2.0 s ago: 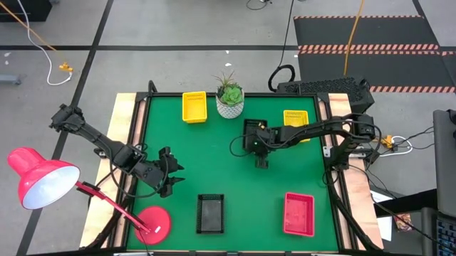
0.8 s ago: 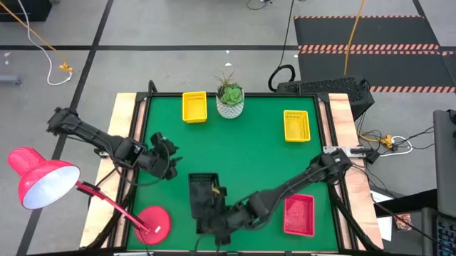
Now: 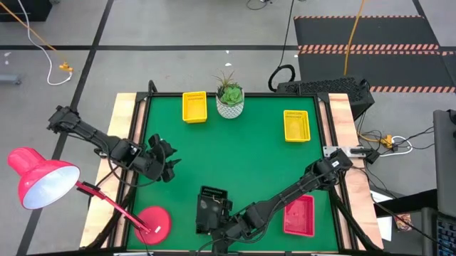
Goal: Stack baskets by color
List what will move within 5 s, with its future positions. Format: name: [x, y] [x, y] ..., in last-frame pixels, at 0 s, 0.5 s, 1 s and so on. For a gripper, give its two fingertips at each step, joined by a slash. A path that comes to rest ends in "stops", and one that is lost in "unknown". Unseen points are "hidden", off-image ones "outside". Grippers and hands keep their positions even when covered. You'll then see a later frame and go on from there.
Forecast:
black basket: [212, 207] [215, 207] [216, 206] [216, 206] [222, 195] [232, 177] [242, 158] [250, 143] stops
black basket: [210, 213] [214, 209] [216, 207] [216, 206] [222, 196] [232, 177] [242, 159] [250, 144] stops
yellow basket: [296, 126] [296, 126] [296, 126] [296, 126] [296, 126] [296, 126] [296, 126] [296, 126] [296, 126] [295, 125] [284, 121]
robot's right gripper: [208, 227]/[208, 227] [214, 227]/[214, 227] [213, 227]/[214, 219] [215, 215]/[217, 206] [216, 211]/[218, 204] [232, 181]/[233, 176] [249, 155]/[249, 150] [253, 141]/[253, 135] [281, 142]/[283, 136] [292, 145]/[294, 138] [288, 145]/[291, 137]

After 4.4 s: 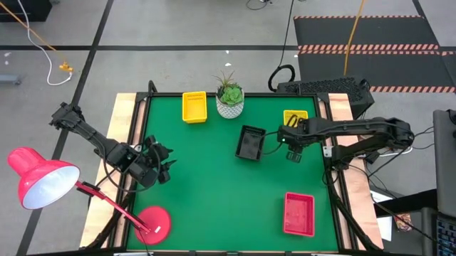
yellow basket: [296, 126] [285, 121] [274, 117] [250, 110] [209, 101] [206, 124] [207, 139] [207, 151] [207, 163] stops
robot's left gripper: [174, 151]/[177, 160] [179, 152]/[182, 162] [179, 146]/[183, 155] [179, 129]/[183, 138] [175, 128]/[179, 138] [167, 105]/[173, 111] [187, 125]/[188, 127] [186, 129]/[187, 132] [190, 146]/[191, 148] [182, 145]/[189, 154] [189, 146]/[196, 156]
robot's right gripper: [292, 145]/[294, 139] [289, 144]/[292, 135] [283, 143]/[283, 143] [240, 124]/[240, 124] [203, 118]/[203, 118] [206, 137]/[206, 137] [210, 171]/[210, 171] [208, 184]/[207, 181] [223, 177]/[220, 165] [242, 164]/[241, 151] [250, 156]/[251, 143]

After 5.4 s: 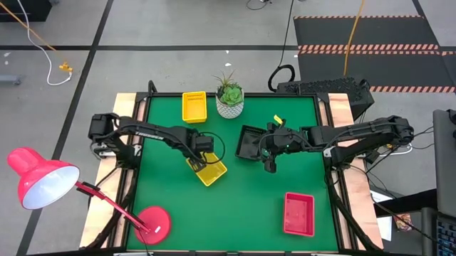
yellow basket: [207, 166] [199, 142] [189, 113] [190, 105] [191, 107] [192, 109] [192, 108] stops
robot's left gripper: [192, 152]/[196, 157] [192, 134]/[193, 134] [184, 94]/[184, 94] [183, 86]/[183, 86] [188, 92]/[188, 93] [183, 83]/[186, 94] [188, 88]/[190, 96] [187, 91]/[187, 91] [185, 87]/[185, 88] [200, 119]/[200, 120] [189, 128]/[190, 129]
robot's right gripper: [251, 156]/[252, 143] [252, 156]/[253, 143] [242, 148]/[243, 133] [243, 128]/[246, 114] [245, 128]/[249, 115] stops

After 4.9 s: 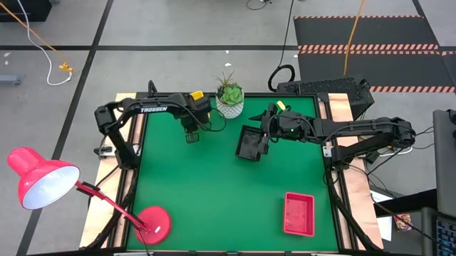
black basket: [251, 143] [251, 143] [251, 143] [251, 143] [251, 138] [253, 124] [255, 116] [256, 109] stops
black basket: [251, 144] [251, 144] [251, 144] [251, 143] [251, 139] [253, 125] [255, 117] [256, 110] stops
robot's left gripper: [192, 128]/[193, 130] [183, 119]/[184, 120] [183, 126]/[184, 128] [191, 127]/[192, 129] [190, 133]/[190, 135] [189, 134]/[189, 136] [189, 137]/[190, 139] [188, 137]/[189, 139] [188, 136]/[189, 138] [195, 132]/[195, 134] [197, 126]/[197, 129]
robot's right gripper: [245, 131]/[249, 118] [245, 131]/[249, 118] [246, 135]/[249, 122] [247, 182]/[246, 169] [246, 168]/[248, 157] [242, 152]/[244, 141] [247, 141]/[249, 133] [251, 133]/[254, 126] [252, 134]/[255, 125] [273, 189]/[273, 179] [291, 216]/[292, 212]

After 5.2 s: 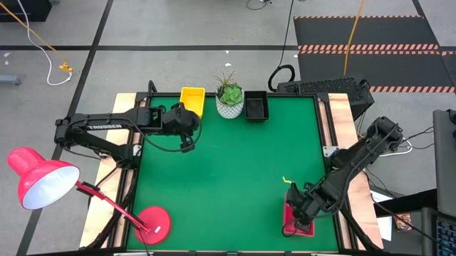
pink basket: [299, 214] [300, 210] [299, 181] [302, 161] [300, 149] [295, 137] [293, 130] [293, 128] [293, 124] [296, 117] [299, 110]
robot's right gripper: [298, 216]/[299, 213] [301, 202]/[301, 202] [302, 171]/[302, 171] [298, 148]/[298, 148] [291, 137]/[291, 137] [286, 123]/[286, 123] [287, 112]/[287, 112] [276, 121]/[276, 121] [280, 145]/[280, 145] [291, 132]/[291, 132] [295, 124]/[295, 123]

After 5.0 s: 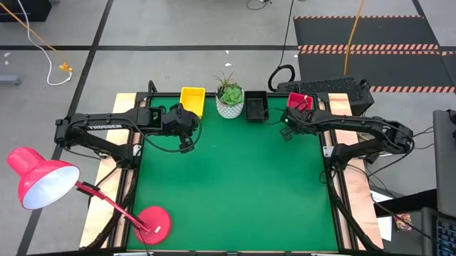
robot's left gripper: [195, 127]/[196, 129] [194, 128]/[194, 130] [200, 131]/[200, 133] [197, 128]/[197, 130] [177, 131]/[177, 133] [182, 140]/[182, 142] [182, 146]/[182, 146] stops
robot's right gripper: [295, 124]/[295, 123] [301, 120]/[301, 120] [296, 121]/[296, 121] [269, 132]/[269, 132] [280, 134]/[280, 134] [286, 138]/[286, 137] [286, 143]/[286, 142] [285, 148]/[285, 148] stops

